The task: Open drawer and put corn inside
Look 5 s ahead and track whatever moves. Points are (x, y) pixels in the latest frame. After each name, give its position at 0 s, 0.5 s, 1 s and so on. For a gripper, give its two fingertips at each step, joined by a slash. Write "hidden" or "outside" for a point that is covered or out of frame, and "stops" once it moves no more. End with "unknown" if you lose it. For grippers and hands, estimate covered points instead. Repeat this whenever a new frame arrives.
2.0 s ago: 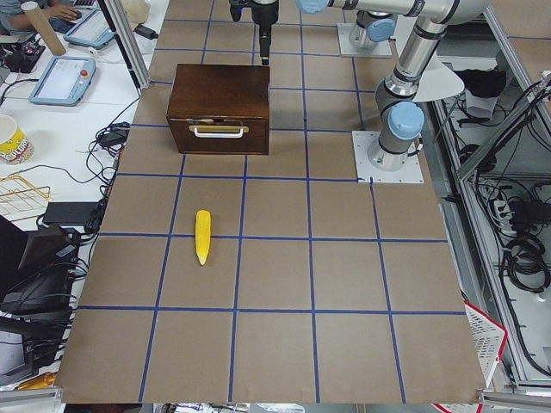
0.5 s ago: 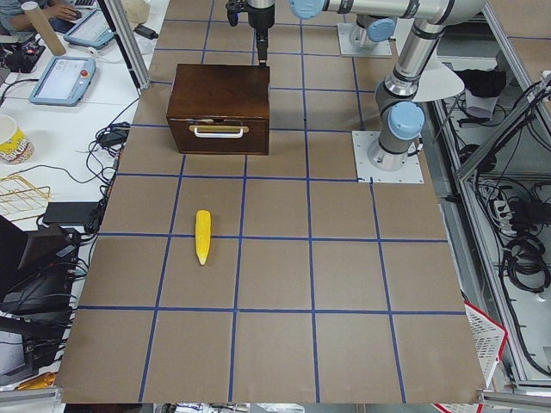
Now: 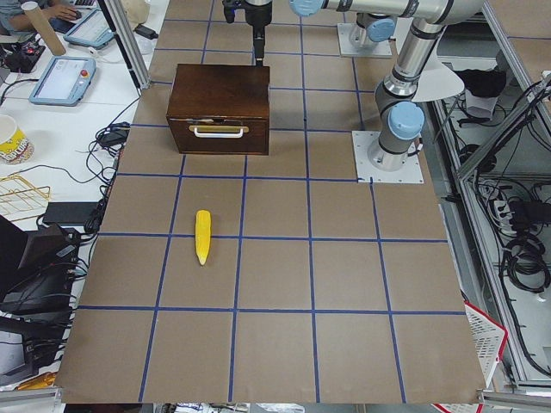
robot's left gripper: (259, 67)/(259, 49) (247, 73)/(249, 55) (236, 105)/(237, 82) (224, 140)/(227, 117) (218, 154)/(222, 131) (216, 155)/(219, 132) (217, 157)/(218, 134) stops

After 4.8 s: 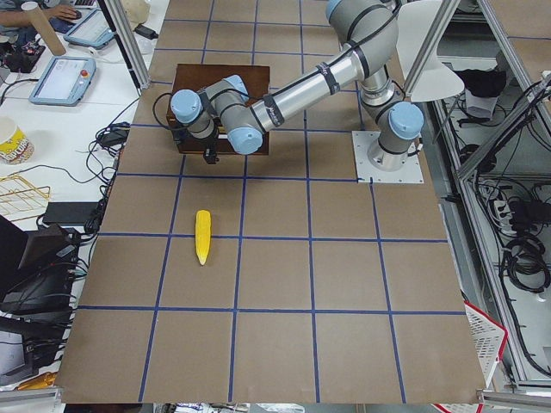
wooden drawer with white handle: (218, 126) (218, 127) (218, 128) (218, 132) (217, 136) (217, 140) stops
robot's left gripper: (217, 160)/(219, 137) (215, 161)/(217, 138) (214, 165)/(216, 142) (215, 170)/(216, 147) (215, 177)/(216, 153) (216, 183)/(217, 159) (216, 185)/(217, 160) (213, 185)/(215, 161) (207, 197)/(218, 174) (198, 207)/(216, 188) (193, 216)/(214, 200)

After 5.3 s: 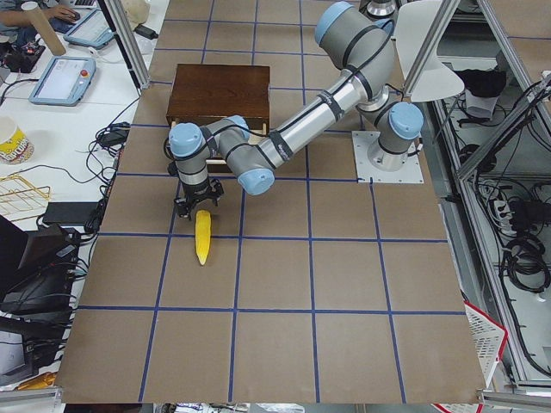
yellow corn cob: (202, 237) (202, 237) (202, 237) (202, 237) (202, 237) (202, 237) (200, 235) (198, 226) (197, 209) (198, 177) (198, 144)
robot's left gripper: (191, 218)/(214, 205) (189, 220)/(216, 214) (190, 225)/(216, 225) (191, 227)/(217, 227) (191, 229)/(217, 229) (192, 230)/(216, 231) (196, 232)/(208, 232) (194, 228)/(201, 228) (190, 206)/(197, 203) (190, 177)/(195, 173) (194, 146)/(197, 141)

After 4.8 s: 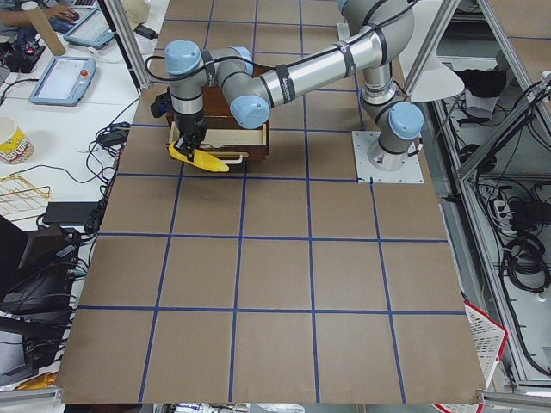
yellow corn cob: (198, 158) (199, 125) (202, 125) (205, 128) (209, 131) (211, 134) (213, 137) stops
robot's left gripper: (192, 160)/(196, 156) (194, 130)/(196, 125) (197, 124)/(197, 119) (203, 134)/(204, 129) (205, 136)/(206, 131) (207, 138)/(209, 126) (208, 132)/(211, 114) (216, 101)/(219, 84) (235, 64)/(239, 47) (262, 70)/(263, 52) (264, 74)/(265, 55)

